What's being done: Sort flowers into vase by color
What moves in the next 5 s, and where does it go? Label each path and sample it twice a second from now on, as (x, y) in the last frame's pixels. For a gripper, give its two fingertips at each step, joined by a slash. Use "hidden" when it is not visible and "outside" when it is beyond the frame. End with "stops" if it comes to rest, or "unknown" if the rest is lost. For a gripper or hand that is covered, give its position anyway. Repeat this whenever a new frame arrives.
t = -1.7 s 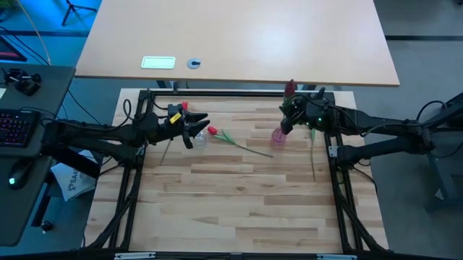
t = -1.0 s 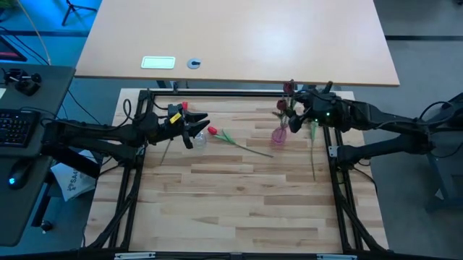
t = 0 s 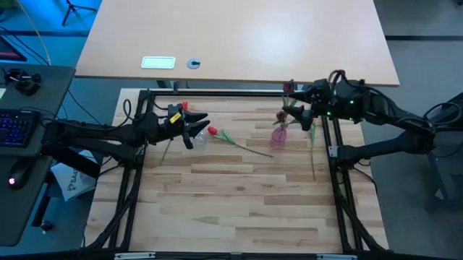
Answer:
red tulip with green stem: (313, 146) (313, 146) (313, 146) (313, 146) (312, 146) (312, 146) (311, 146) (310, 146) (310, 146) (303, 145) (299, 162)
robot's left gripper: (208, 115)/(210, 121) (208, 116)/(210, 122) (209, 117)/(210, 123) (208, 116)/(210, 121) (208, 116)/(210, 121) (208, 116)/(210, 121) (208, 116)/(210, 121) (208, 116)/(210, 121) (208, 116)/(210, 122) (207, 114)/(209, 119) (200, 108)/(202, 113)
robot's right gripper: (282, 108)/(289, 97) (268, 165)/(269, 153) (302, 180)/(312, 171) (301, 162)/(316, 161) (304, 159)/(318, 157) (307, 160)/(313, 159) (305, 161)/(311, 160) (306, 159)/(311, 158) (306, 160)/(313, 160) (305, 162)/(306, 162) (304, 179)/(304, 179)

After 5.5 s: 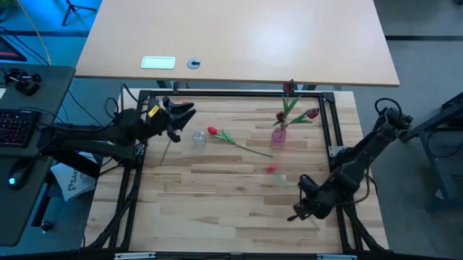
red tulip with green stem: (292, 195) (242, 174) (236, 147) (230, 120) (211, 122) (208, 125) (206, 126) (206, 124) (189, 117) (185, 115) (188, 112)
robot's left gripper: (194, 104)/(195, 110) (181, 96)/(182, 103) (181, 109)/(183, 117) (209, 132)/(209, 141) (213, 129)/(213, 138) (217, 130)/(217, 138) (217, 134)/(217, 135) (214, 131)/(214, 131) (191, 125)/(191, 125) (189, 115)/(189, 115) (192, 117)/(192, 117)
robot's right gripper: (303, 210)/(303, 210) (259, 193)/(259, 193) (239, 155)/(239, 155) (235, 137)/(235, 137) (221, 144)/(221, 144) (219, 146)/(219, 146) (219, 146)/(219, 146) (223, 144)/(224, 141) (238, 131)/(241, 116) (240, 128)/(244, 112) (240, 126)/(245, 111)

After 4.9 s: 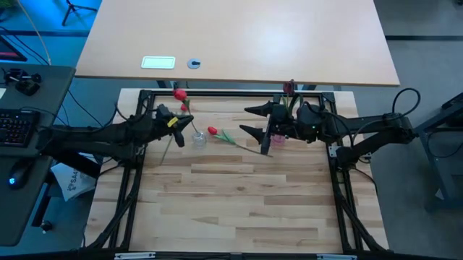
red tulip with green stem: (188, 112) (189, 113) (193, 119) (202, 122) (206, 121) stops
red tulip with green stem: (174, 131) (174, 131) (174, 131) (174, 131) (174, 131) (174, 131) (174, 131) (177, 130) (173, 119) (179, 122) (186, 132)
robot's left gripper: (193, 117)/(193, 117) (193, 118)/(193, 118) (196, 120)/(197, 121) (191, 120)/(195, 125) (179, 120)/(184, 125) (169, 124)/(177, 127) (172, 124)/(179, 127) (172, 130)/(178, 132) (174, 117)/(174, 117) (177, 116)/(177, 116) (189, 133)/(189, 133)
robot's right gripper: (240, 125)/(245, 110) (240, 127)/(245, 112) (240, 128)/(245, 113) (241, 129)/(245, 114) (241, 129)/(245, 114) (241, 127)/(246, 112) (242, 130)/(247, 115) (243, 131)/(247, 116) (244, 133)/(249, 118) stops

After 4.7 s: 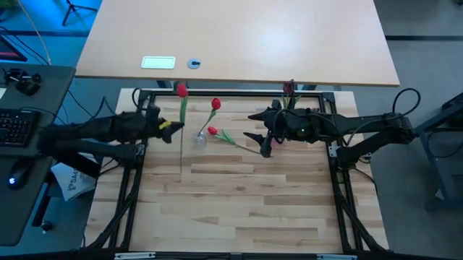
red tulip with green stem: (182, 123) (191, 135) (204, 137) (211, 143) (205, 137) (194, 129) (191, 122) (191, 116) (192, 110) (192, 110) (188, 121)
robot's left gripper: (183, 124)/(183, 124) (194, 141)/(194, 141) (207, 143)/(207, 143) (216, 149)/(216, 149) (218, 146)/(218, 146) (199, 138)/(199, 138) (191, 119)/(191, 119) (191, 108)/(191, 108) (193, 111)/(193, 111) (194, 112)/(194, 113) (190, 116)/(194, 122)
robot's right gripper: (244, 133)/(249, 118) (240, 142)/(242, 128) (226, 154)/(225, 141) (221, 150)/(220, 143) (218, 149)/(217, 142) (219, 147)/(218, 140) stops

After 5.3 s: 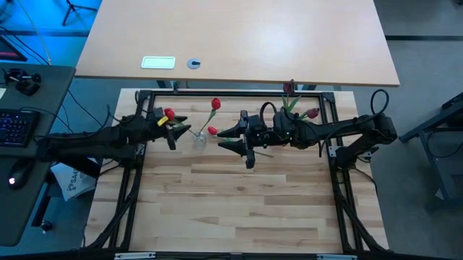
robot's left gripper: (187, 118)/(190, 125) (181, 115)/(185, 122) (174, 105)/(177, 113) (163, 91)/(165, 100) (171, 92)/(172, 102) stops
robot's right gripper: (218, 144)/(218, 136) (218, 142)/(218, 135) (218, 142)/(218, 134) (227, 128)/(227, 120) (257, 191)/(257, 184) (263, 199)/(265, 194) (250, 157)/(255, 154) (248, 157)/(253, 154) (247, 161)/(247, 160) (248, 162)/(251, 159) (256, 166)/(262, 161)

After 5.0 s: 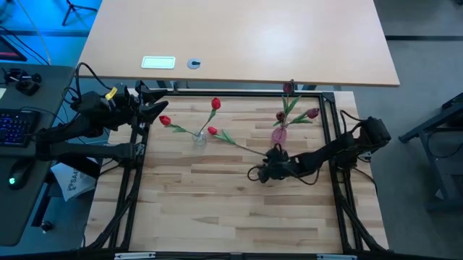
red tulip with green stem: (237, 143) (237, 143) (237, 144) (237, 149) (241, 164) (237, 167) (244, 127) (228, 97) (198, 100) (193, 97) (195, 96)
robot's left gripper: (169, 91)/(169, 101) (169, 91)/(169, 101) (171, 92)/(171, 102) (166, 91)/(166, 101) (136, 81)/(134, 92) (143, 80)/(141, 91) (160, 79)/(160, 90) (211, 106)/(211, 116) (220, 115)/(218, 125) (216, 112)/(213, 123) (210, 113)/(210, 113)
robot's right gripper: (256, 166)/(262, 161) (255, 163)/(260, 156) (260, 158)/(265, 152) (262, 163)/(262, 162) (262, 184)/(262, 184) (269, 192)/(269, 192) (270, 161)/(270, 161) (258, 136)/(258, 136) (234, 133)/(234, 133) (228, 132)/(228, 132) (228, 132)/(228, 132)

